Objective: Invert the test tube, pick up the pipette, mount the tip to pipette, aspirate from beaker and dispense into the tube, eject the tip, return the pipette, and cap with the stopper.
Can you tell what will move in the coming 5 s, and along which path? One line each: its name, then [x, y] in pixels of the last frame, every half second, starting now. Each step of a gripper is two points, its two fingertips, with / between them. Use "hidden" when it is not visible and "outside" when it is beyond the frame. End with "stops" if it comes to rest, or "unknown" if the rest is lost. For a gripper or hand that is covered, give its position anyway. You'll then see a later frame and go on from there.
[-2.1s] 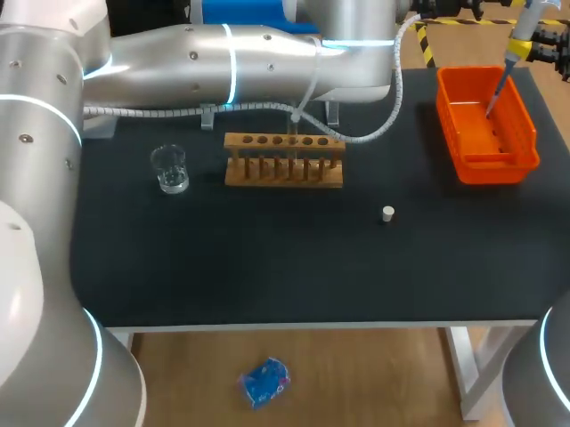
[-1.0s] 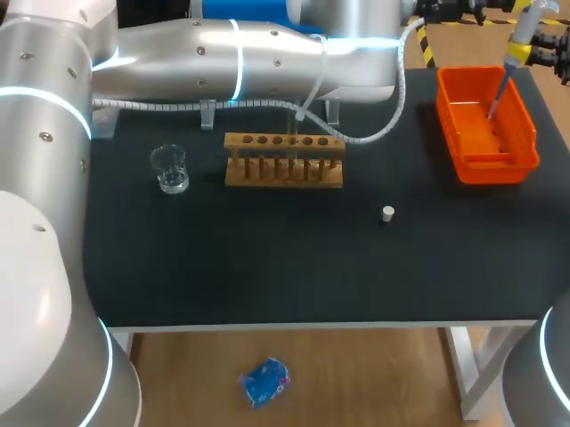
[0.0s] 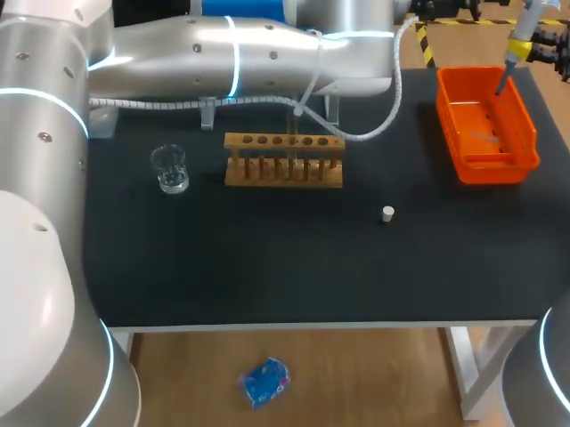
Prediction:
grey and blue pipette: [524, 31] [524, 31] [519, 38] [512, 46] [494, 60] [448, 93] [436, 97] [419, 110] [391, 120] [366, 127] [347, 122]
robot's left gripper: outside outside outside/[496, 3] outside/[489, 11] outside/[476, 24] [399, 34]/[418, 66] [359, 45]/[381, 78] [352, 54]/[372, 86] [319, 69]/[335, 101] [311, 70]/[326, 102] [305, 74]/[319, 107]
robot's right gripper: [506, 42]/[507, 33] [506, 41]/[508, 33] [499, 49]/[499, 40] [499, 50]/[499, 42] [482, 66]/[482, 57] [431, 106]/[428, 96] [419, 110]/[416, 100] [403, 124]/[400, 114] [357, 143]/[353, 133] [353, 144]/[349, 134] [330, 137]/[327, 127]

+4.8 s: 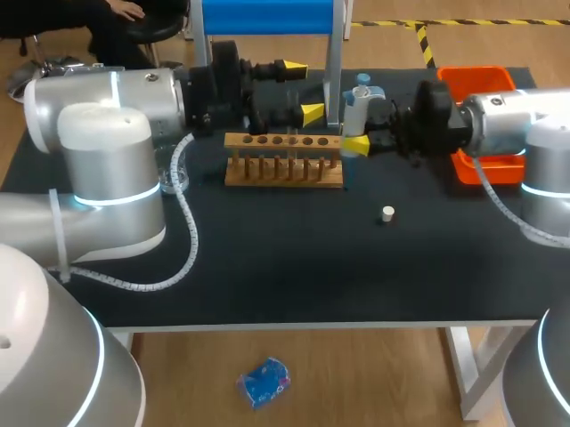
grey and blue pipette: [356, 125] [332, 117] [316, 111] [309, 110] [306, 110] [306, 110] [306, 109] [289, 91] [281, 83] [269, 79] [245, 63]
robot's left gripper: [308, 71]/[323, 105] [303, 74]/[316, 107] [305, 76]/[318, 109] [305, 78]/[318, 111] [308, 85]/[316, 104] [313, 91]/[316, 100] [313, 89]/[316, 98] [291, 71]/[297, 79] [283, 62]/[290, 69] [268, 57]/[276, 63] [242, 43]/[252, 47]
robot's right gripper: [340, 141]/[337, 131] [316, 133]/[314, 122] [300, 128]/[298, 117] [292, 125]/[289, 115] [291, 126]/[288, 116] [291, 125]/[289, 116] [297, 130]/[292, 112] [328, 135]/[322, 101] [344, 128]/[339, 94] [347, 121]/[345, 88] [345, 97]/[350, 69]

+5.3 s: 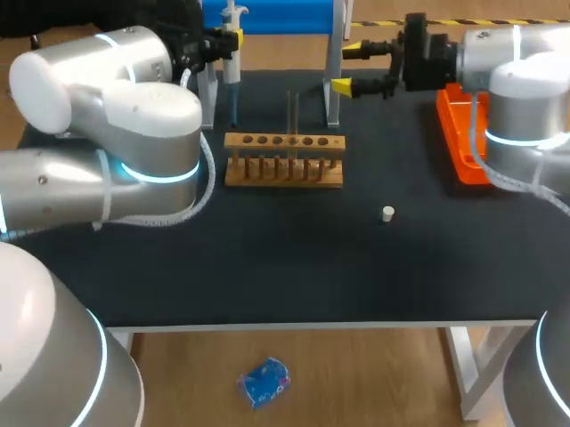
grey and blue pipette: [232, 52] [229, 41] [230, 36] [223, 27] hidden hidden hidden hidden hidden hidden hidden
robot's left gripper: [229, 31]/[240, 33] [225, 22]/[237, 23] [228, 21]/[240, 22] [216, 17]/[228, 17] [208, 13]/[220, 13] [206, 8]/[218, 8] [206, 2]/[218, 2] [207, 0]/[219, 1] [210, 8]/[221, 9] [211, 15]/[222, 16] [213, 19]/[225, 20]
robot's right gripper: [330, 83]/[338, 56] [310, 73]/[319, 42] [311, 71]/[320, 41] [293, 52]/[308, 27] [278, 42]/[297, 20] stops

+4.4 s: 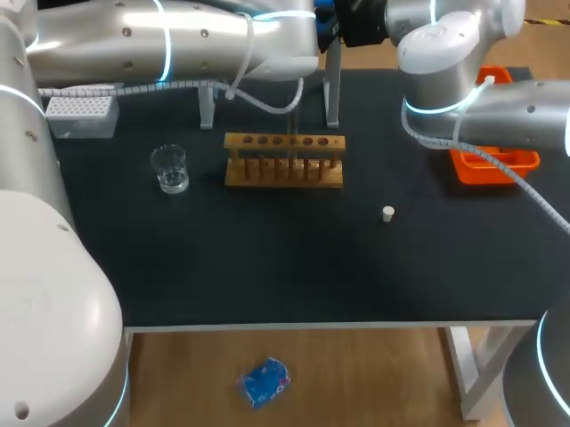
robot's left gripper: [211, 14]/[223, 15] [213, 19]/[225, 19] [213, 23]/[226, 24] [203, 20]/[242, 21] [204, 28]/[247, 31] [215, 35]/[255, 49] [212, 39]/[248, 55] [226, 46]/[255, 72] [232, 62]/[254, 89] [237, 61]/[254, 88] [250, 66]/[260, 91]
robot's right gripper: [278, 41]/[297, 20] [278, 41]/[297, 20] [278, 41]/[297, 20] [278, 41]/[297, 20] [278, 42]/[296, 20] [291, 46]/[304, 24] [298, 48]/[311, 25] [321, 60]/[331, 38] [343, 82]/[356, 59] [347, 87]/[360, 64] [385, 123]/[402, 101]

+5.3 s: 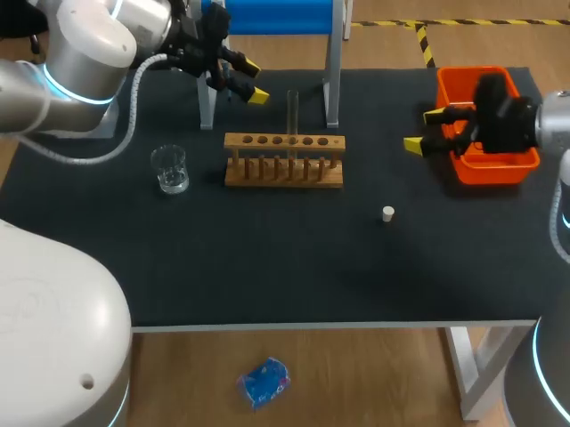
robot's left gripper: [259, 73]/[267, 96] [260, 78]/[266, 102] [269, 78]/[275, 104] stops
robot's right gripper: [402, 142]/[420, 120] [406, 143]/[423, 121] [406, 143]/[423, 120] [406, 149]/[423, 124] [409, 197]/[426, 171] [409, 198]/[425, 171] [395, 217]/[414, 188] [388, 216]/[404, 192] [381, 218]/[396, 196] [380, 216]/[390, 202] [378, 216]/[387, 204]

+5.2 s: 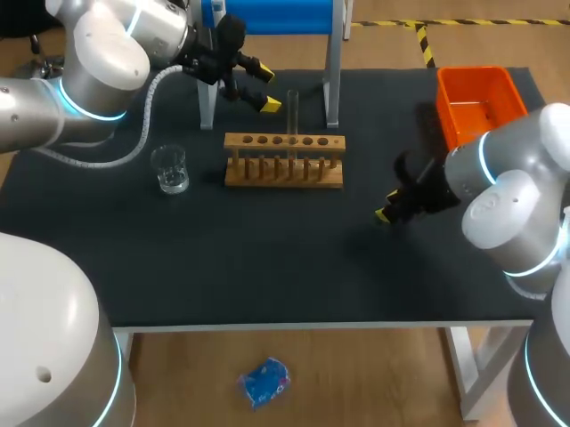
small white stopper: [388, 213] [388, 213] [388, 213] [388, 213] [387, 205] [383, 180] [376, 147] [368, 119] [354, 99] [325, 81] [319, 79]
robot's right gripper: [377, 215]/[386, 203] [376, 215]/[385, 204] [377, 214]/[385, 205] [380, 213]/[384, 208] [380, 207]/[383, 202] [376, 174]/[379, 168] [363, 131]/[364, 124] [364, 125]/[365, 119] [346, 98]/[346, 91] [312, 80]/[312, 73] [308, 80]/[308, 72]

